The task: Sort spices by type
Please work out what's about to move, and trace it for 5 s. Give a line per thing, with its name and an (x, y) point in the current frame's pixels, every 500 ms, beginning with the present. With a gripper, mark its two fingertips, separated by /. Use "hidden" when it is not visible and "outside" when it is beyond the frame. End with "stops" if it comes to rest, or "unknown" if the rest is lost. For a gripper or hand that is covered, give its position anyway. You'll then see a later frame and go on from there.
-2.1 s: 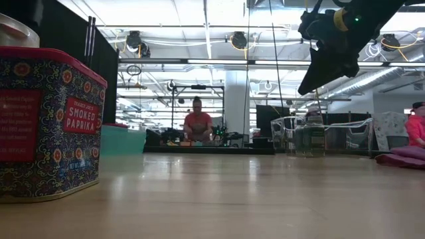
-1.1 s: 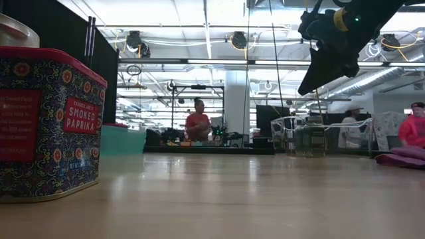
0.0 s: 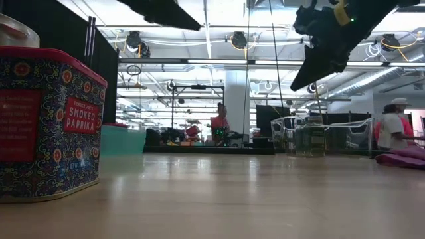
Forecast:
smoked paprika tin: (46, 124) (46, 124) (46, 124) (46, 124) (46, 124) (45, 124) (44, 124) (45, 124) (68, 127) (128, 133) (143, 134)
robot's left gripper: (198, 29)/(198, 29) outside outside outside stops
robot's right gripper: (292, 88)/(292, 88) (247, 9)/(247, 9) outside (169, 3)/(169, 3) (139, 42)/(139, 42) outside (56, 13)/(56, 13) (64, 59)/(64, 59) (90, 84)/(90, 84) (150, 94)/(150, 94) (184, 96)/(184, 96)

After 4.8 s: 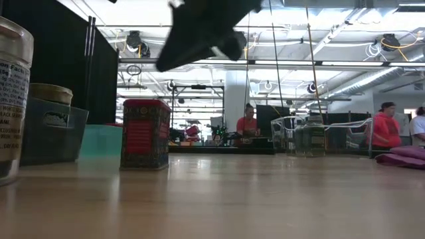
smoked paprika tin: (145, 134) (140, 134) (138, 134) stops
robot's left gripper: outside outside outside (108, 47)/(108, 47) (115, 31)/(118, 26) (132, 74)/(147, 58) (122, 93)/(142, 81) (126, 98)/(146, 88) (133, 99)/(155, 87) (134, 98)/(157, 87) (126, 115)/(149, 108)
robot's right gripper: (158, 67)/(158, 67) (154, 119)/(154, 119) (196, 103)/(196, 103) (276, 52)/(276, 52) (304, 36)/(304, 36) (315, 7)/(315, 7) (317, 16)/(317, 16) stops

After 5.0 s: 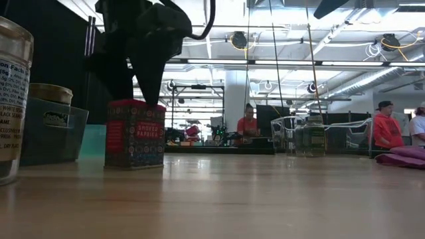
smoked paprika tin: (135, 134) (134, 134) (136, 123) (145, 54) (108, 70) (94, 100) (96, 114) (97, 120) (97, 123) (97, 130) (98, 137)
robot's left gripper: (126, 115)/(149, 108) (125, 139)/(145, 138) (125, 132)/(136, 131) (138, 64)/(147, 63) (98, 76)/(110, 77) (82, 104)/(95, 105) (84, 120)/(98, 120) (86, 125)/(99, 124) (84, 129)/(97, 129) stops
robot's right gripper: (316, 16)/(316, 16) (316, 16)/(316, 16) (316, 16)/(316, 16) (311, 18)/(311, 18) (300, 26)/(300, 26) stops

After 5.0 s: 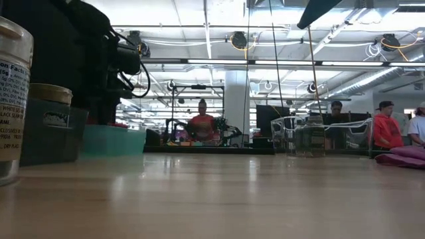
robot's left gripper: (82, 128)/(99, 130) (85, 126)/(102, 126) (94, 92)/(107, 90) (126, 28)/(125, 7) (114, 3)/outside outside outside (14, 14)/outside (12, 6)/outside (17, 12)/outside outside
robot's right gripper: (300, 27)/(300, 27) (300, 27)/(300, 27) (295, 23)/(295, 23) outside (271, 25)/(271, 25) (261, 2)/(261, 2) (259, 3)/(259, 3) stops

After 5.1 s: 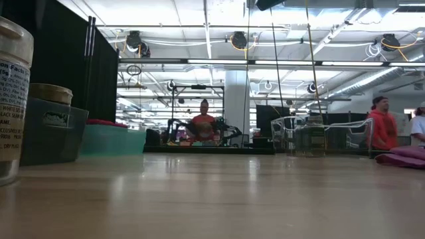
sesame seasoning jar with tan lid: (9, 101) (3, 97) (4, 97) (3, 97) (2, 97) hidden (10, 17) (6, 34) (2, 67) (1, 103) (1, 119)
robot's left gripper: (28, 25)/outside (26, 46)/outside (26, 45)/outside (21, 32)/outside (19, 69)/outside outside outside outside outside outside outside
robot's right gripper: (260, 6)/(260, 6) (260, 7)/(260, 7) (260, 7)/(260, 7) (260, 9)/(260, 9) (260, 9)/(260, 9) (260, 9)/(260, 9) (256, 19)/(256, 19) (253, 24)/(253, 24) (250, 28)/(250, 28) stops

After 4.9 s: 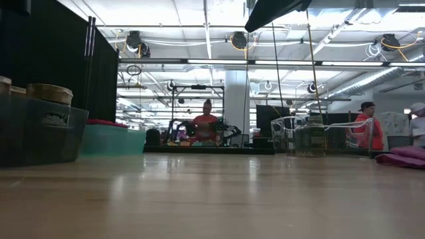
robot's left gripper: outside outside outside outside outside outside outside outside (19, 115)/(19, 115) (81, 2)/(81, 2) (192, 10)/(192, 10)
robot's right gripper: (248, 29)/(248, 29) (248, 29)/(248, 29) (248, 28)/(248, 28) (248, 28)/(248, 28) (248, 28)/(248, 28) (248, 28)/(248, 28) (248, 28)/(248, 28) (248, 29)/(248, 29) (248, 29)/(248, 29) outside outside

